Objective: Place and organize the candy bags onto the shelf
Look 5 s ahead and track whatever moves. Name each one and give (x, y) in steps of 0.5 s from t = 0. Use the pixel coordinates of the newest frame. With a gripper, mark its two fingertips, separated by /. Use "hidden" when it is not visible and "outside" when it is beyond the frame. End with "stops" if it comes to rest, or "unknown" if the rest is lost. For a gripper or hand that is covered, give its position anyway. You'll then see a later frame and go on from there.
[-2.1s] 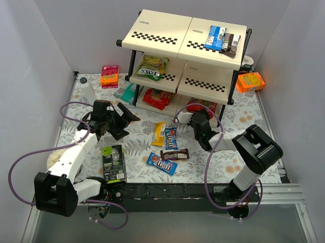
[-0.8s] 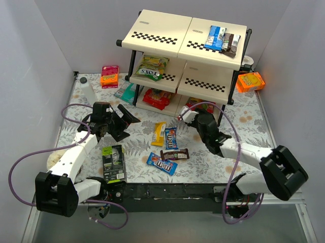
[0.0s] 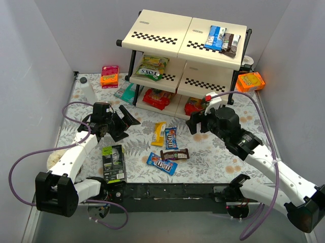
yellow candy bag: (159, 134) (159, 134) (159, 134) (159, 134) (159, 134) (159, 133) (160, 128) (162, 127) hidden hidden (179, 70)
robot's left gripper: (128, 135)/(140, 123) (130, 136)/(142, 125) (119, 122)/(130, 109) (112, 113)/(123, 99) (114, 113)/(125, 99) (116, 114)/(127, 100) (118, 115)/(128, 101) (118, 115)/(128, 101) (120, 120)/(130, 106) (121, 128)/(131, 114) (121, 131)/(131, 117)
robot's right gripper: (187, 121)/(202, 114) (181, 131)/(194, 124) (162, 152)/(169, 138) (156, 155)/(158, 141) (154, 147)/(156, 136) (158, 146)/(160, 134) (160, 140)/(161, 135) (164, 137)/(164, 137) (162, 127)/(162, 127) (162, 103)/(162, 103) (180, 64)/(180, 64)

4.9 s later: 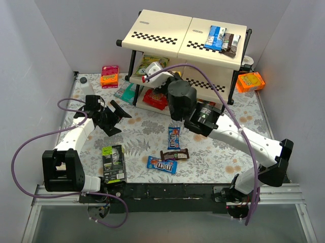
yellow candy bag: (173, 80) (201, 41) (195, 36) (195, 35) (196, 35) (197, 36) stops
robot's left gripper: (121, 131)/(131, 117) (121, 131)/(131, 118) (121, 133)/(131, 120) (121, 135)/(131, 121) (121, 136)/(131, 122) (121, 135)/(131, 122) (121, 135)/(131, 122) (121, 135)/(131, 121) (120, 132)/(131, 119) (127, 131)/(138, 120) (141, 139)/(154, 129)
robot's right gripper: (176, 72)/(176, 72) (205, 32)/(205, 32) (202, 36)/(202, 36) (202, 38)/(202, 38) (204, 37)/(204, 37) (196, 38)/(208, 33) (191, 43)/(203, 37) (187, 54)/(204, 45) (196, 60)/(219, 52) (197, 109)/(212, 101) (192, 150)/(199, 146)

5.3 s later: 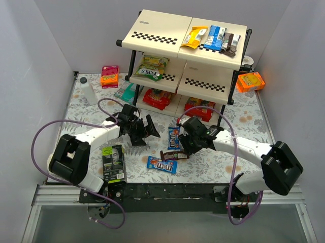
brown candy bag: (175, 154) (175, 154) (173, 155) (167, 154) (166, 153) (166, 153) (166, 144) (165, 111) (153, 67) (136, 30) (137, 15)
blue M&M's bag: (174, 138) (174, 138) (174, 138) (173, 137) (173, 136) (173, 136) (172, 132) stops
robot's left gripper: (146, 144)/(160, 136) (149, 150)/(162, 144) (153, 155)/(165, 149) (158, 156)/(165, 153) (159, 153)/(163, 151) (160, 151)/(161, 151) (159, 143)/(160, 143) (158, 113)/(159, 113) (145, 62)/(146, 61) (131, 36)/(132, 35) (131, 23)/(131, 22)
robot's right gripper: (185, 153)/(191, 149) (180, 154)/(185, 151) (178, 157)/(182, 155) (173, 156)/(177, 155) (173, 156)/(177, 155) (174, 156)/(177, 155) (180, 152)/(183, 151) (192, 143)/(200, 142) (194, 141)/(202, 141) (197, 144)/(205, 143) (197, 144)/(206, 143)

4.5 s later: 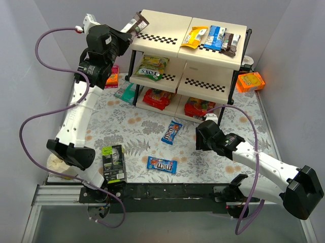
brown candy bag: (135, 27) (137, 14) (142, 20) (143, 28) (142, 30) stops
robot's left gripper: (130, 35)/(130, 34) (131, 23)/(132, 22) (136, 25)/(137, 23) (138, 29)/(140, 23) (136, 36)/(141, 27) (129, 42)/(136, 33) (118, 66)/(130, 54) (135, 132)/(149, 124) (140, 158)/(154, 153) (146, 165)/(155, 161) (150, 165)/(156, 162)
robot's right gripper: (197, 144)/(205, 143) (198, 143)/(206, 143) (198, 143)/(207, 143) (199, 144)/(207, 144) (199, 144)/(208, 144) (199, 144)/(207, 144) (196, 146)/(207, 144) (182, 154)/(190, 150) (171, 164)/(177, 159) (169, 166)/(172, 163) (171, 168)/(172, 167)

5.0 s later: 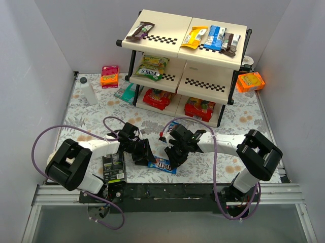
blue M&M's bag: (162, 165) (162, 149) (162, 134) (151, 97) (151, 61) (148, 27) (154, 17) (156, 18) (156, 23) (154, 31) (157, 33)
robot's left gripper: (150, 165)/(156, 162) (154, 162)/(155, 162) (155, 142)/(156, 142) (143, 96)/(143, 96) (140, 70)/(141, 69) (138, 34)/(138, 33) (148, 24)/(148, 23) (152, 28)/(152, 27) (152, 29)/(152, 27) (153, 33)/(154, 31) (153, 37)/(154, 30)
robot's right gripper: (171, 168)/(172, 167) (171, 168)/(172, 167) (180, 157)/(190, 153) (190, 147)/(201, 145) (191, 147)/(201, 146) (193, 149)/(203, 148) (194, 149)/(204, 148) stops

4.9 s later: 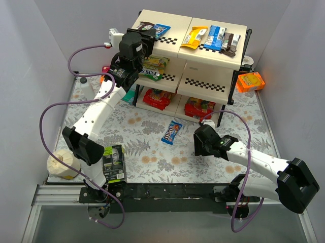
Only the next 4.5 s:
blue M&M's bag: (172, 132) (172, 132) (172, 132) (172, 132) (172, 132) (172, 132) (172, 132) (171, 132) (169, 134) (166, 138)
robot's left gripper: (153, 37)/(154, 30) (150, 40)/(152, 32) (150, 43)/(150, 40) (150, 42)/(151, 39) (139, 70)/(143, 61) (135, 119)/(145, 107) (149, 143)/(161, 134) (153, 148)/(162, 142) stops
robot's right gripper: (196, 151)/(206, 150) (196, 151)/(206, 150) (196, 151)/(205, 150) (196, 151)/(205, 150) (195, 151)/(205, 150) (186, 142)/(196, 140) (174, 136)/(183, 134) (173, 128)/(177, 127) (173, 132)/(176, 131) (168, 139)/(171, 139)

